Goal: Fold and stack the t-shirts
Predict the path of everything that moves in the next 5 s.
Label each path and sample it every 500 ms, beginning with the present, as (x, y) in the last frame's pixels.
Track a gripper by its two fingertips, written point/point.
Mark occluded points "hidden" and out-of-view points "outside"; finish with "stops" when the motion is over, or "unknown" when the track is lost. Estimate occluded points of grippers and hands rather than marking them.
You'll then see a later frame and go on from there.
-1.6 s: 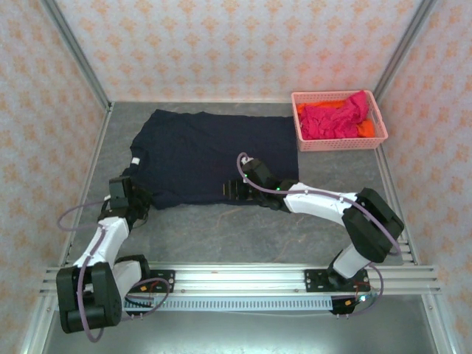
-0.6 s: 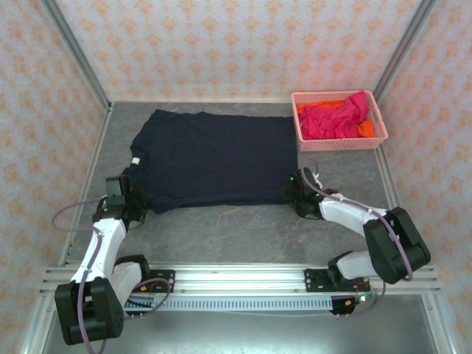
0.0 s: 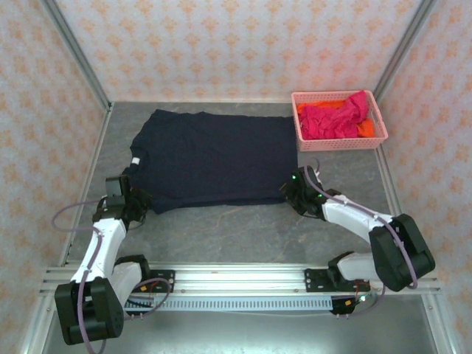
robot's left gripper: (147, 200)/(147, 200) (147, 200)/(147, 200) (144, 189)/(144, 189) (145, 178)/(145, 178) (147, 163)/(147, 163) (150, 156)/(150, 156) (154, 147)/(154, 146) (159, 149)/(159, 149) (159, 154)/(167, 139) (147, 151)/(156, 135) (155, 169)/(164, 154)
robot's right gripper: (285, 191)/(291, 198) (286, 194)/(289, 198) (289, 188)/(290, 188) (287, 175)/(287, 175) (287, 170)/(288, 170) (287, 162)/(287, 163) (290, 163)/(290, 163) (288, 161)/(289, 162) (282, 152)/(292, 162) (238, 141)/(255, 144) (218, 153)/(235, 151)

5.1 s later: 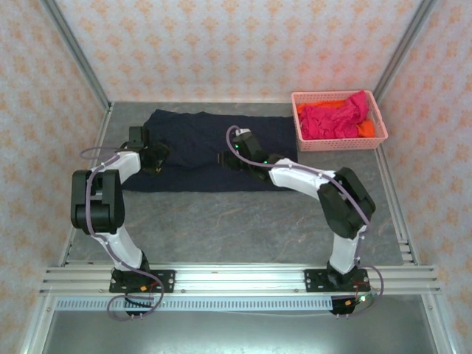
dark navy t-shirt: (213, 153) (215, 152) (217, 152) (218, 153) (218, 156) (218, 159) (218, 162) (220, 164) (220, 171) (218, 187) (218, 187)
robot's left gripper: (158, 167)/(167, 153) (167, 160)/(175, 146) (179, 146)/(186, 131) (190, 132)/(200, 115) (161, 144)/(175, 134) (153, 186)/(168, 177) (143, 213)/(159, 202) (154, 160)/(169, 151) (158, 177)/(172, 168) (149, 205)/(164, 195) (134, 156)/(152, 144)
robot's right gripper: (223, 156)/(241, 155) (244, 147)/(262, 148) (251, 148)/(269, 149) (253, 151)/(271, 153) (260, 158)/(275, 161) (262, 171)/(276, 173) (267, 185)/(282, 187) (265, 184)/(280, 186) (265, 185)/(280, 187) (270, 194)/(285, 196) (269, 154)/(284, 158)

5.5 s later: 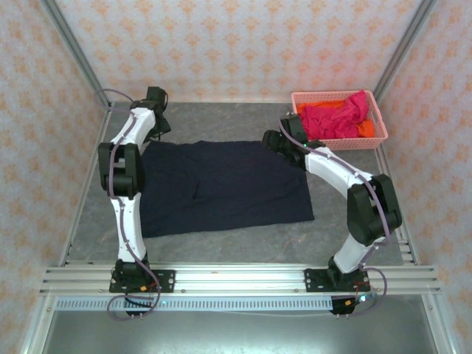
robot's left gripper: (146, 138)/(160, 131) (147, 141)/(158, 137) (152, 142)/(154, 142) (151, 147)/(151, 147) (144, 149)/(144, 149) (140, 141)/(140, 141) stops
robot's right gripper: (268, 139)/(283, 144) (269, 147)/(284, 152) (270, 148)/(284, 152) (282, 129)/(295, 134) (276, 137)/(288, 140) (271, 148)/(283, 151) (268, 127)/(282, 131) (276, 136)/(288, 139) (278, 139)/(289, 142) (283, 143)/(289, 145) (281, 143)/(282, 143)

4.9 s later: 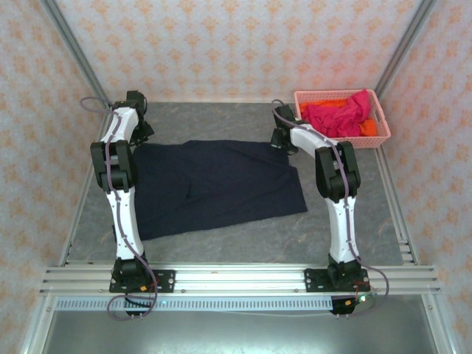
dark navy t-shirt: (209, 187) (209, 184) (206, 176) (204, 186) (203, 192) (203, 195) stops
robot's left gripper: (139, 143)/(140, 143) (138, 137)/(138, 137) (130, 134)/(130, 134) (129, 149)/(129, 149) (122, 163)/(122, 162) (118, 179)/(118, 179) (122, 191)/(123, 190) (117, 199)/(117, 199) (123, 211)/(123, 211) (111, 222)/(128, 203) (131, 199)/(148, 184)
robot's right gripper: (282, 144)/(283, 145) (280, 128)/(280, 128) (287, 128)/(287, 128) (295, 145)/(296, 145) (301, 162)/(301, 162) (301, 174)/(301, 174) (298, 183)/(298, 183) (298, 188)/(299, 188) (298, 189)/(298, 189) (292, 181)/(305, 185) (276, 183)/(284, 184)

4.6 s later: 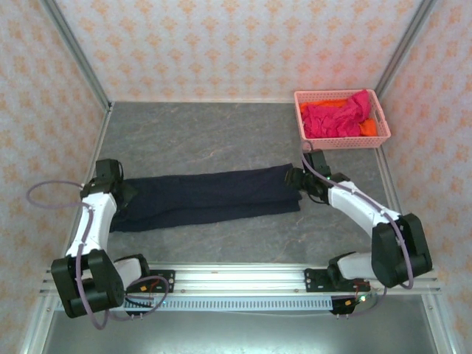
dark navy t-shirt: (204, 198) (205, 198) (206, 198) (213, 194) (230, 184) (240, 179) (242, 179) (242, 179) (245, 178) (253, 177) (260, 175)
robot's left gripper: (107, 218)/(125, 197) (132, 205)/(150, 191) (134, 218)/(150, 203) (138, 204)/(154, 189) (169, 158)/(185, 147) (200, 135)/(216, 126) (190, 120)/(212, 107) (172, 171)/(194, 159) (169, 173)/(189, 162) (186, 171)/(208, 162) (238, 193)/(259, 193)
robot's right gripper: (291, 178)/(306, 182) (275, 188)/(284, 190) (275, 188)/(285, 190) (266, 176)/(275, 176) (278, 193)/(287, 195) (270, 202)/(279, 203) (269, 173)/(285, 177) (244, 149)/(256, 150) (216, 133)/(223, 134) (238, 124)/(244, 126) (250, 119)/(265, 125)

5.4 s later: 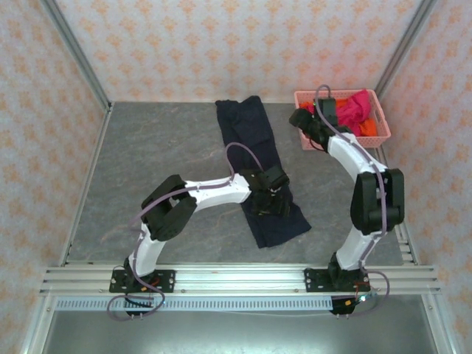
dark navy t-shirt: (260, 175) (250, 176) stops
robot's left gripper: (266, 211)/(283, 213) (241, 217)/(258, 218) (233, 198)/(255, 199) (209, 229)/(231, 228) (218, 241)/(234, 239) (218, 241)/(233, 239) (234, 239)/(251, 235) (226, 236)/(243, 232) (223, 242)/(236, 239) stops
robot's right gripper: (294, 118)/(310, 129) (296, 134)/(311, 144) (284, 174)/(301, 182) (273, 224)/(286, 232) (275, 232)/(284, 238) (279, 235)/(283, 238) (277, 235)/(282, 238) (277, 234)/(281, 238) (276, 234)/(280, 238) (268, 231)/(273, 235) (268, 232)/(270, 233)

